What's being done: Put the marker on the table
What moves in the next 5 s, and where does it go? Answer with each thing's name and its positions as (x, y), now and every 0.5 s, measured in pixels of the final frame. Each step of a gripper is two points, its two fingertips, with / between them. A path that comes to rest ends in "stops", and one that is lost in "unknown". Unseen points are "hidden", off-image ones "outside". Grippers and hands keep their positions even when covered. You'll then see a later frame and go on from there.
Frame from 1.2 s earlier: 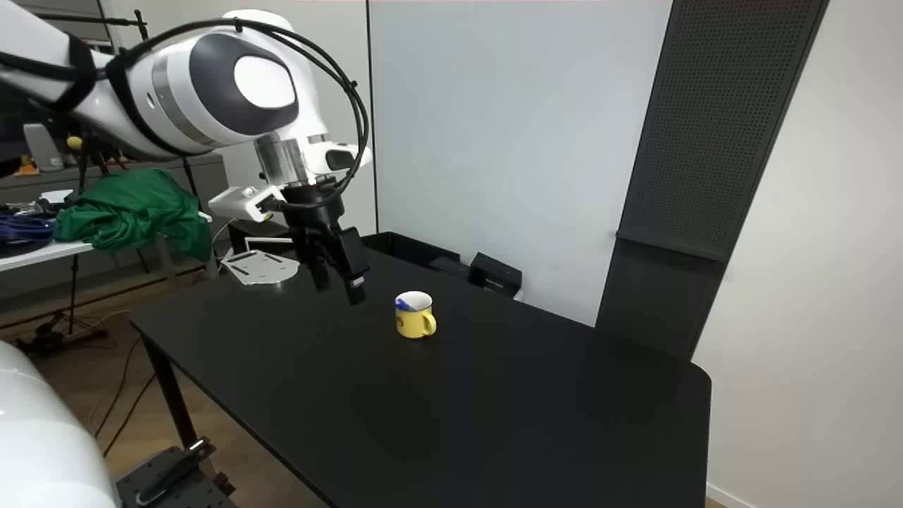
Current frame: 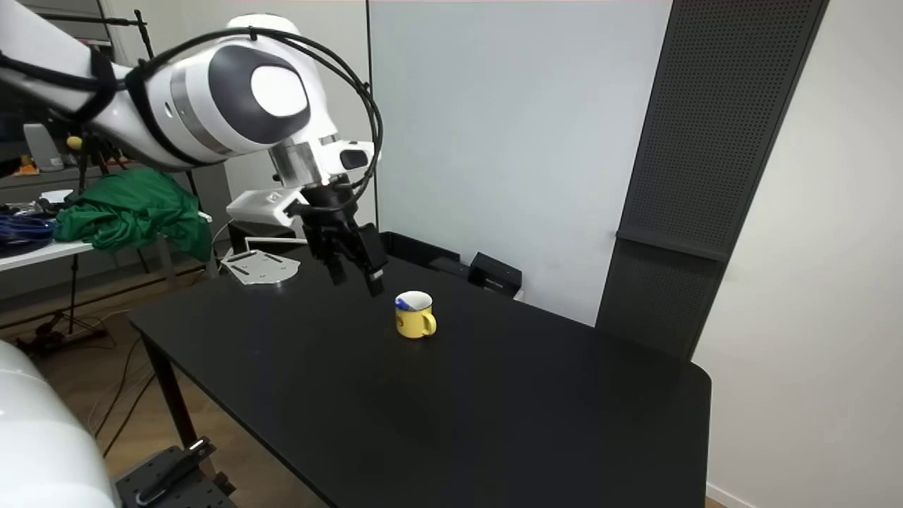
blue marker: (408, 308) (408, 308) (408, 308) (408, 308) (408, 308) (408, 308) (409, 308) (409, 308) (411, 298) (414, 283) (426, 270)
gripper: (378, 290)/(344, 281) (413, 286)/(374, 280) (429, 276)/(392, 273) (425, 275)/(388, 273) (425, 282)/(388, 281) (416, 294)/(380, 296) (418, 296)/(383, 300) (412, 301)/(394, 303) (408, 298)/(400, 298) (413, 281)/(405, 281) (425, 249)/(417, 250)

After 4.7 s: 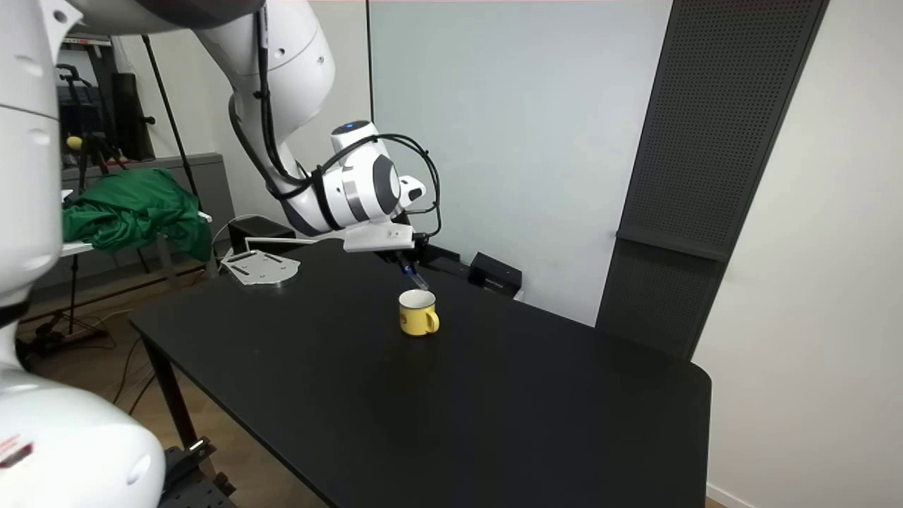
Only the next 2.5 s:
blue marker: (415, 278) (431, 266) (438, 284) (440, 313) (442, 328) (443, 332)
gripper: (415, 269)/(407, 269) (430, 251)/(422, 251) (437, 278)/(429, 278) (440, 308)/(432, 308) (444, 326)/(435, 325) (449, 326)/(434, 325)

